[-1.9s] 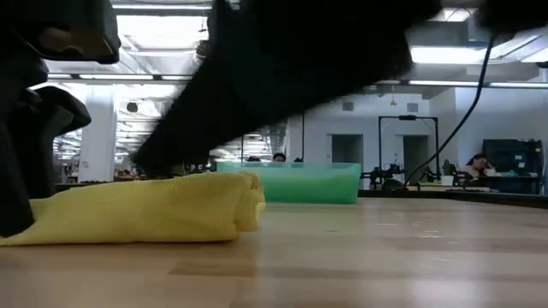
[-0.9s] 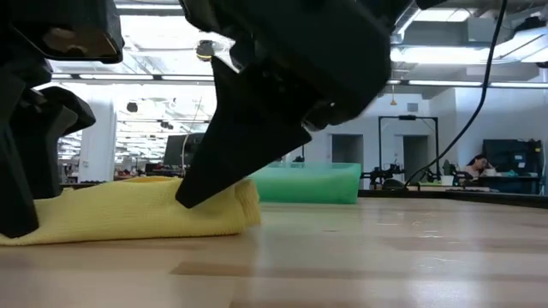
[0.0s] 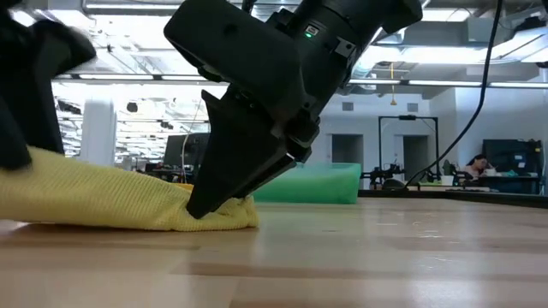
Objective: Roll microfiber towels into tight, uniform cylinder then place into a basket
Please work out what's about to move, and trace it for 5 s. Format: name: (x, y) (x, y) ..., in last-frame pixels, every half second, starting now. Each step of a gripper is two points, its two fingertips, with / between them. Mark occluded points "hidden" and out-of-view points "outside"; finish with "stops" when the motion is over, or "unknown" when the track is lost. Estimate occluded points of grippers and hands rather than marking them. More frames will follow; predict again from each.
yellow microfiber towel: (115, 197) (117, 200) (120, 204) (126, 207) (135, 208) (137, 208) (139, 206) (140, 205) (139, 205) (137, 206) (140, 202)
robot's left gripper: (57, 167)/(26, 173) (67, 98)/(26, 96) (75, 182)/(46, 193) (68, 195)/(46, 206) (83, 205)/(66, 215) (71, 232)/(55, 243) (69, 237)/(52, 249) (69, 238)/(52, 249) (69, 238)/(53, 249) (69, 237)/(51, 248) (71, 195)/(51, 206)
robot's right gripper: (196, 218)/(210, 217) (188, 217)/(204, 217) (187, 218)/(204, 220) (184, 219)/(203, 222) (181, 214)/(200, 218) (210, 211)/(225, 214) (238, 169)/(243, 171) (203, 125)/(200, 116) (214, 231)/(204, 194) (223, 220)/(227, 198) (222, 216)/(225, 212)

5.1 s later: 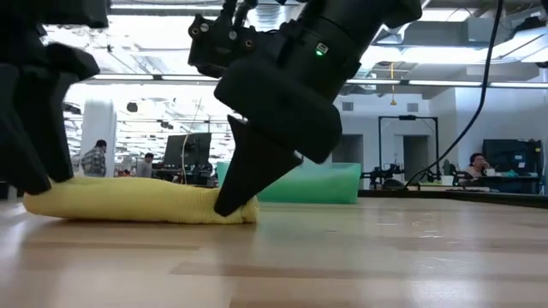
yellow microfiber towel: (140, 201) (114, 197) (114, 203) (134, 207) (145, 213) (150, 206) (151, 204) (151, 204) (152, 205) (154, 208) (157, 204)
robot's left gripper: (68, 181)/(48, 192) (48, 155)/(13, 168) (36, 161)/outside (99, 182)/(76, 195) (111, 215)/(93, 227) (98, 227)/(79, 239) (89, 230)/(74, 241) (97, 230)/(84, 240) (98, 230)/(84, 240) (113, 216)/(102, 225) (108, 169)/(92, 177)
robot's right gripper: (223, 216)/(224, 214) (188, 219)/(190, 220) (180, 216)/(183, 218) (180, 217)/(185, 221) (169, 212)/(180, 220) (169, 191)/(196, 214) (155, 51)/(173, 82) (143, 146)/(166, 156) (193, 189)/(212, 193) (224, 203)/(244, 206) (226, 205)/(245, 208)

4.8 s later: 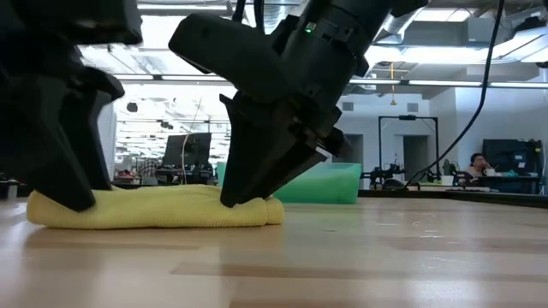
yellow microfiber towel: (155, 208) (160, 198) (168, 203) (174, 207) stops
robot's left gripper: (102, 200)/(86, 209) (144, 135)/(129, 142) (146, 207)/(136, 218) (139, 225)/(128, 234) (132, 230)/(121, 239) (129, 232)/(118, 241) (129, 232)/(117, 241) (130, 232)/(119, 241) (136, 228)/(126, 237) stops
robot's right gripper: (226, 204)/(245, 207) (226, 205)/(244, 208) (222, 205)/(241, 208) (223, 212)/(243, 216) (246, 150)/(261, 160) (348, 134)/(347, 133) (411, 185)/(409, 182) (311, 85)/(315, 98) (278, 93)/(282, 105) (258, 68)/(266, 97) (230, 126)/(249, 157)

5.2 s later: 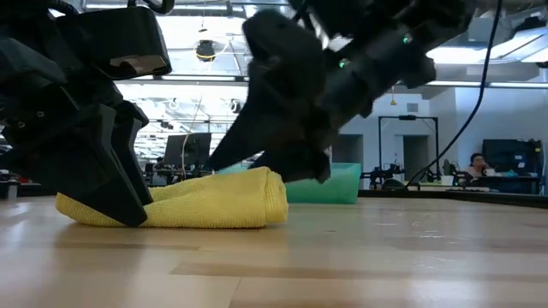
yellow microfiber towel: (175, 203) (174, 206) (176, 208) (177, 204) (177, 204) (177, 204) (177, 204) (176, 210) (178, 210) (210, 199) (234, 166)
robot's left gripper: (136, 227)/(126, 236) (139, 225)/(129, 235) (146, 221)/(125, 240) (125, 128)/(99, 146) (83, 112)/(76, 126) (111, 106)/(106, 100) (126, 149)/(118, 139) (126, 211)/(127, 201) (136, 218)/(134, 216) (157, 197)/(156, 196) (194, 150)/(194, 150)
robot's right gripper: (215, 161)/(238, 186) (220, 208)/(243, 226) (238, 225)/(242, 228) (241, 228)/(243, 230) (243, 231)/(245, 232) (242, 229)/(244, 231) (241, 228)/(243, 230) (240, 228)/(243, 230) (242, 230)/(244, 231) (263, 206)/(264, 207) (272, 171)/(273, 172)

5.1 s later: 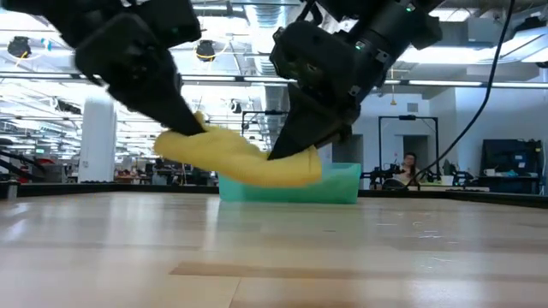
yellow microfiber towel: (238, 158) (260, 133) (275, 142) (290, 151) (297, 164) (298, 175) stops
robot's left gripper: (203, 139)/(203, 139) (230, 136)/(231, 136) (249, 123)/(250, 123) (264, 139)/(265, 139) (271, 159)/(271, 159) (268, 168)/(270, 168) (263, 148)/(268, 149) (252, 101)/(255, 100) (226, 93)/(228, 90) (184, 69)/(181, 59) (143, 41)/(133, 27)
robot's right gripper: (271, 165)/(272, 166) (281, 121)/(282, 122) (294, 132)/(295, 132) (299, 135)/(300, 135) (313, 161)/(314, 161) (315, 169)/(316, 169) (317, 170)/(318, 170) (312, 166)/(320, 166) (320, 118)/(325, 122) (373, 46)/(365, 64) outside/(400, 17)

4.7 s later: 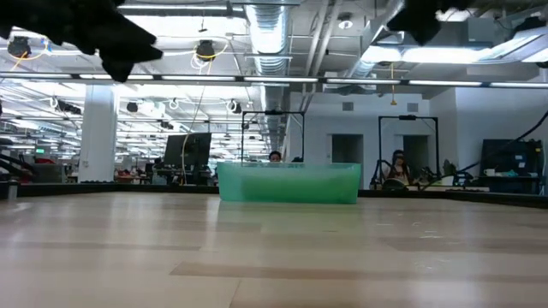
robot's left gripper: (165, 54)/(159, 43) (133, 34)/(120, 20) (113, 3)/outside (121, 25)/(107, 14) (141, 64)/(136, 57) (135, 58)/(124, 47) (128, 27)/(115, 14) (128, 29)/(116, 18) (138, 71)/(133, 64) stops
robot's right gripper: (399, 5)/(383, 32) outside/(406, 24) (437, 26)/(423, 47) (433, 61)/(423, 77) (428, 71)/(422, 84) (420, 93)/(417, 102) stops

